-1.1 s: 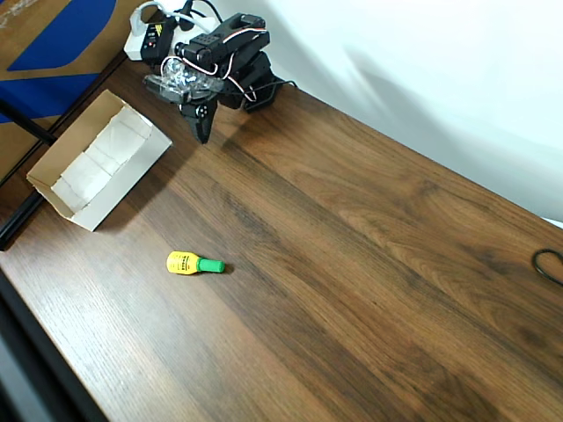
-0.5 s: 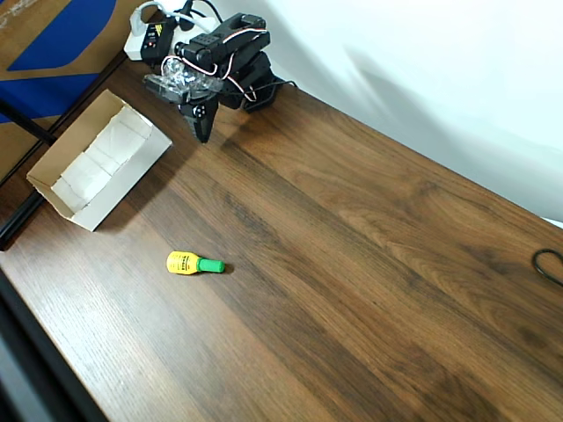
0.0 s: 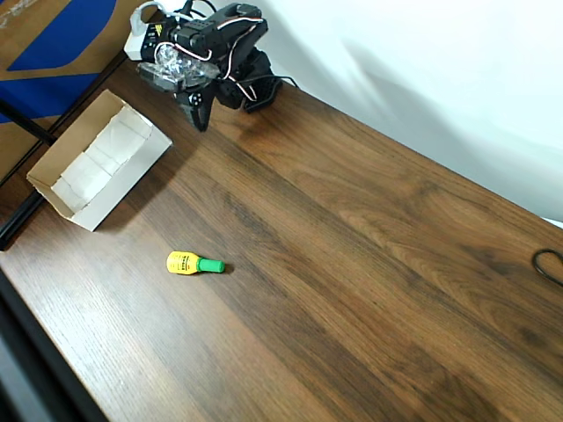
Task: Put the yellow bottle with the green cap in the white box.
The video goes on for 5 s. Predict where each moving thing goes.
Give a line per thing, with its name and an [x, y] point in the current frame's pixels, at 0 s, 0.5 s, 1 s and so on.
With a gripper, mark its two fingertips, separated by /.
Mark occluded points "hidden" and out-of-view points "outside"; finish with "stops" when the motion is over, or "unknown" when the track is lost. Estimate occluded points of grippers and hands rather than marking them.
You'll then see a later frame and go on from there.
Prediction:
gripper: [170, 143]/[170, 143] [158, 141]/[158, 141] [144, 158]/[144, 158] [133, 185]/[133, 185] [136, 226]/[136, 226] [156, 256]/[156, 256] [164, 276]/[164, 276] [142, 285]/[142, 285] [141, 286]/[160, 276] [151, 289]/[167, 277] [158, 288]/[173, 275]

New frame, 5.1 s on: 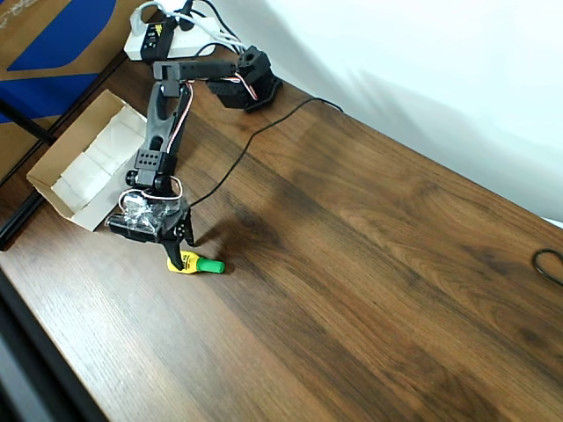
yellow bottle with green cap: [194, 263] [195, 259] [196, 248] [179, 231] [146, 206] [109, 172] [72, 138] [73, 150] [83, 173] [87, 182] [88, 182]
gripper: [159, 288]/[173, 274] [164, 288]/[176, 275] [163, 285]/[168, 280] [152, 278]/[157, 274] [84, 226]/[93, 226] [25, 171]/[35, 173] [3, 120]/[11, 124] [2, 116]/[16, 124] outside/[13, 119] [14, 121]/[14, 121] [78, 105]/[78, 105]

